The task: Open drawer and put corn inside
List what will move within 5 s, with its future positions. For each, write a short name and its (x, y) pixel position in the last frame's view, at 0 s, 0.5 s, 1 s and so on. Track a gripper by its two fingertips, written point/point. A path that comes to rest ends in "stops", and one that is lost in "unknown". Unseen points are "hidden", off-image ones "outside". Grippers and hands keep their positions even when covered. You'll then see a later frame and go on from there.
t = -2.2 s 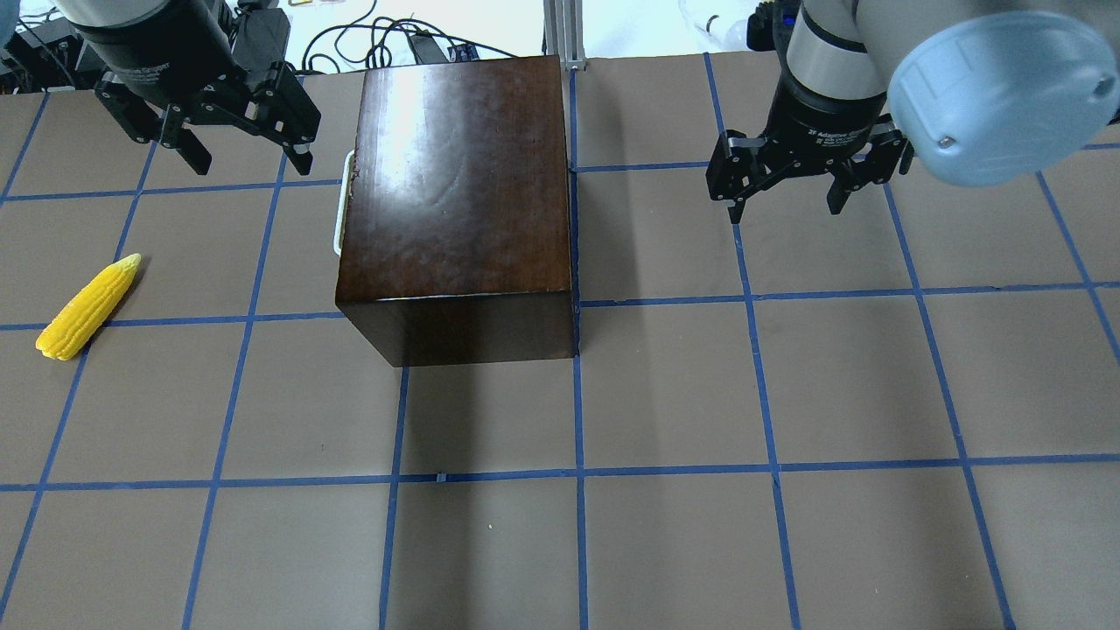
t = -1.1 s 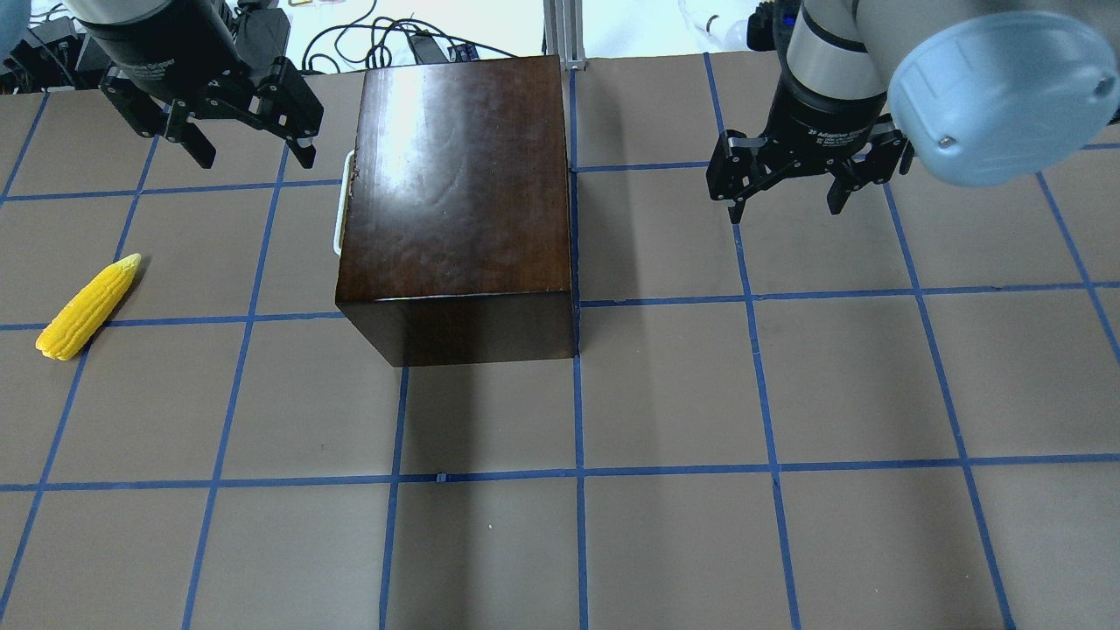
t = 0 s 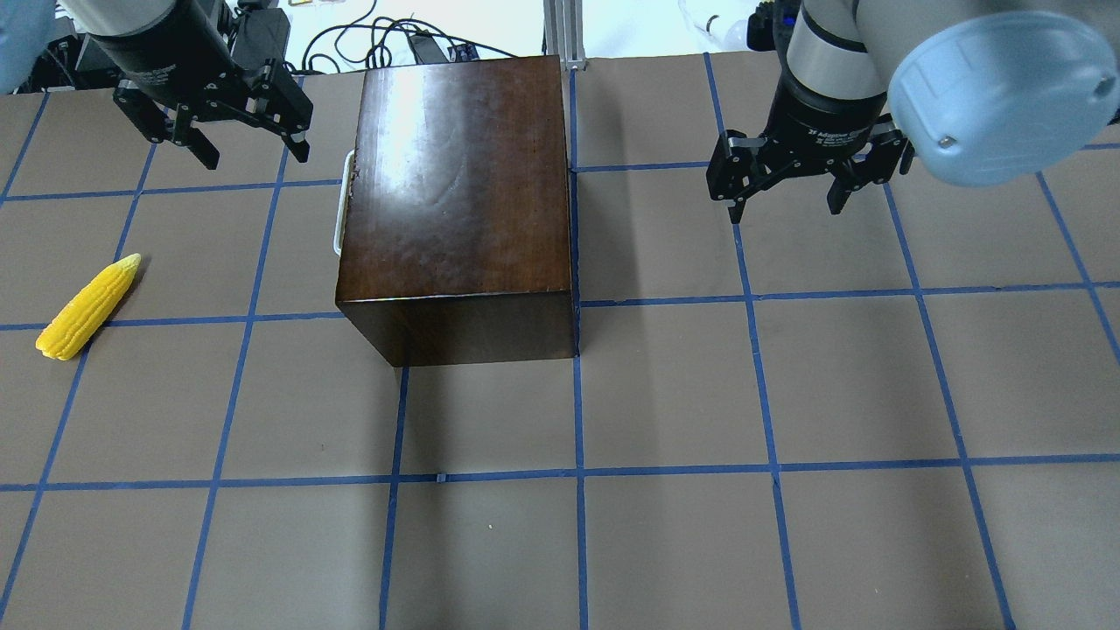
wooden drawer with white handle: (445, 210) (445, 210) (445, 210) (445, 210) (445, 210) (445, 210) (445, 210) (445, 210) (444, 210) (439, 210) (406, 211)
robot's left gripper: (221, 163)/(304, 156) (241, 166)/(310, 157) (254, 197)/(317, 189) (274, 207)/(332, 198) (283, 219)/(338, 208) (291, 220)/(346, 207) (294, 225)/(348, 212) (304, 228)/(355, 213) (306, 227)/(357, 212) (302, 222)/(352, 208) (266, 224)/(317, 207)

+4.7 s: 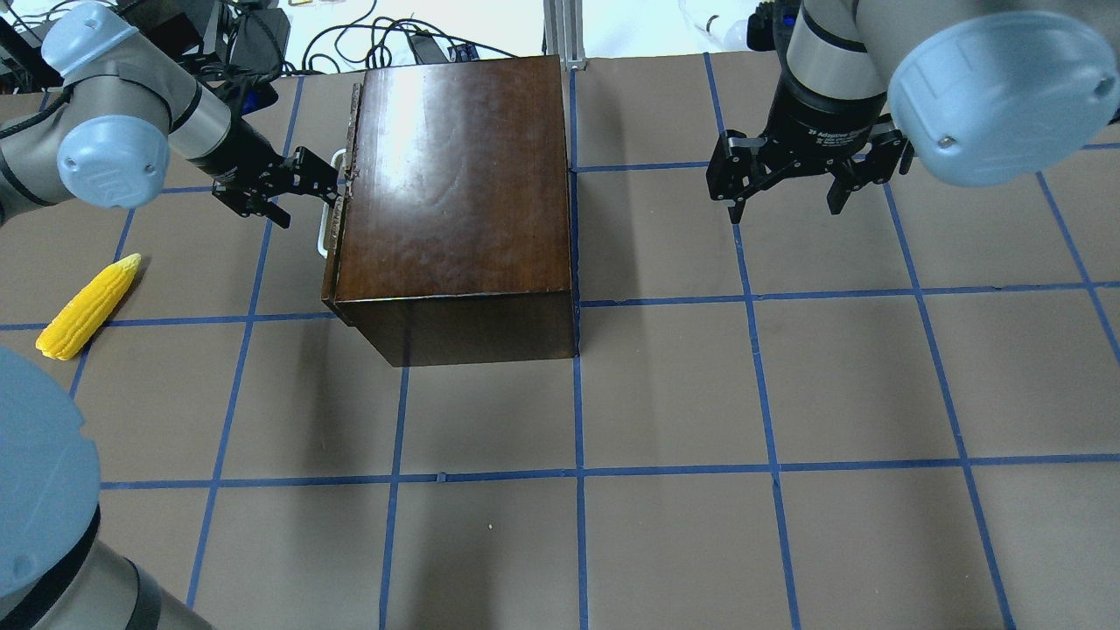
wooden drawer with white handle: (431, 210) (394, 212) (367, 214) (354, 215) stops
robot's left gripper: (291, 222)/(342, 207) (255, 225)/(305, 207) (229, 229)/(278, 210) (211, 231)/(260, 210) (205, 230)/(254, 208) (179, 222)/(233, 203) (109, 237)/(165, 230) (61, 255)/(114, 264) (42, 283)/(87, 302) (56, 303)/(95, 324) (66, 310)/(96, 327)

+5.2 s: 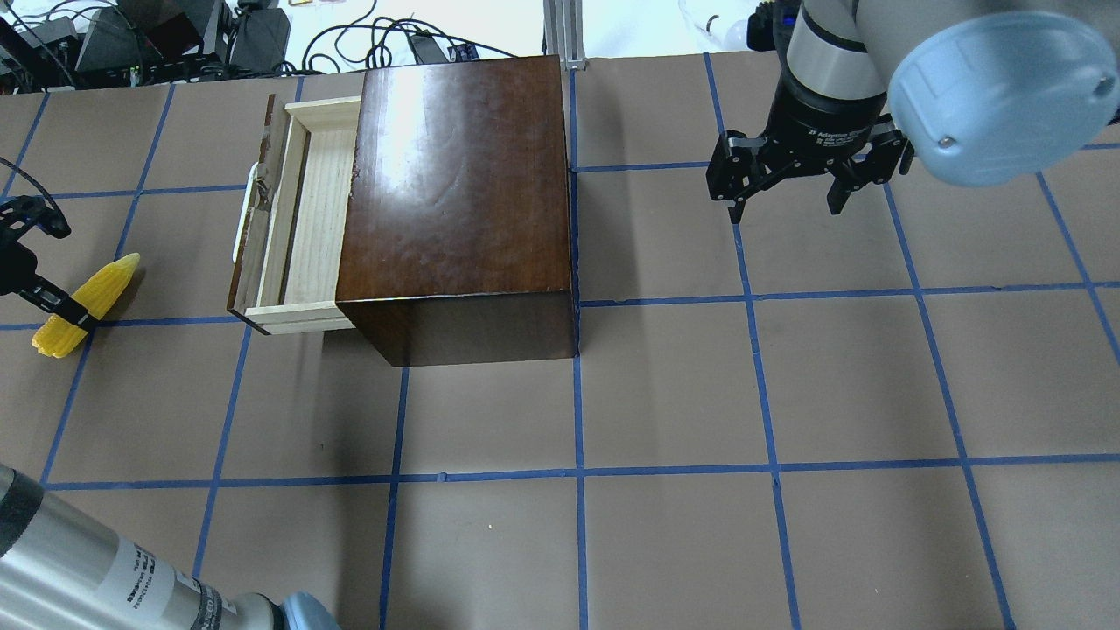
yellow corn cob: (86, 306) (78, 300) (60, 279) (51, 234) (116, 179) (189, 153) (246, 153) (275, 159) (291, 174) (303, 186) (327, 214)
robot's left gripper: (71, 312)/(92, 324) (67, 309)/(83, 318) (55, 294)/(70, 303) (43, 244)/(56, 252) (101, 194)/(118, 201) (182, 169)/(201, 172) (246, 171)/(266, 170) (276, 184)/(295, 182) (290, 194)/(308, 193) (288, 200)/(322, 197) (271, 192)/(330, 187)

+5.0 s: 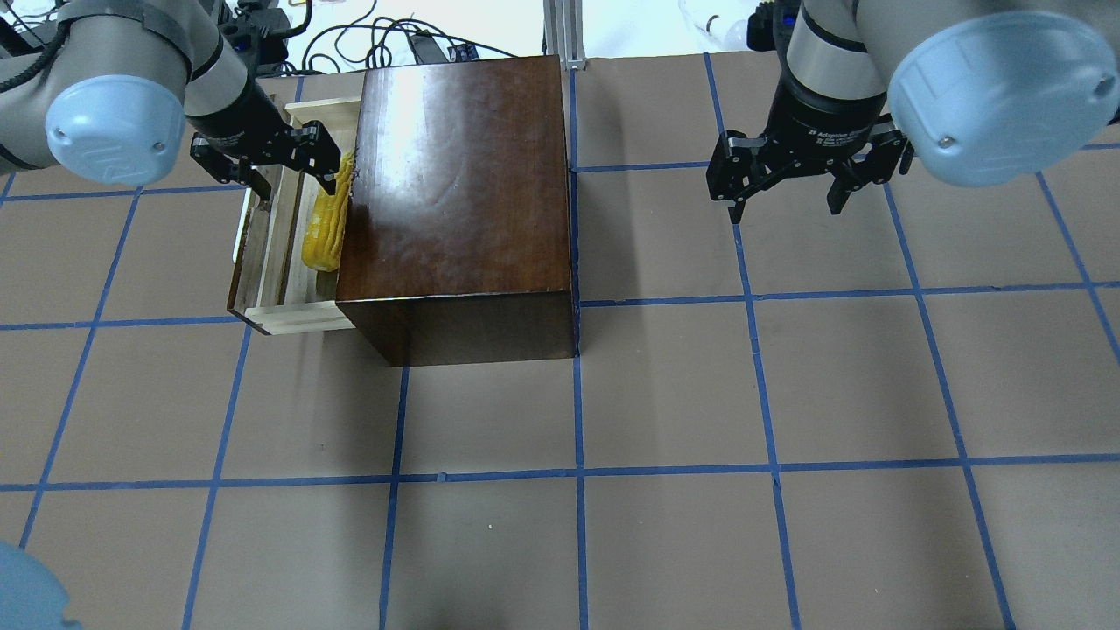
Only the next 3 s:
robot's left gripper: (273, 194)/(331, 188) (243, 162)/(317, 156) (225, 160)/(309, 154) (237, 178)/(324, 172) (229, 182)/(317, 177) stops

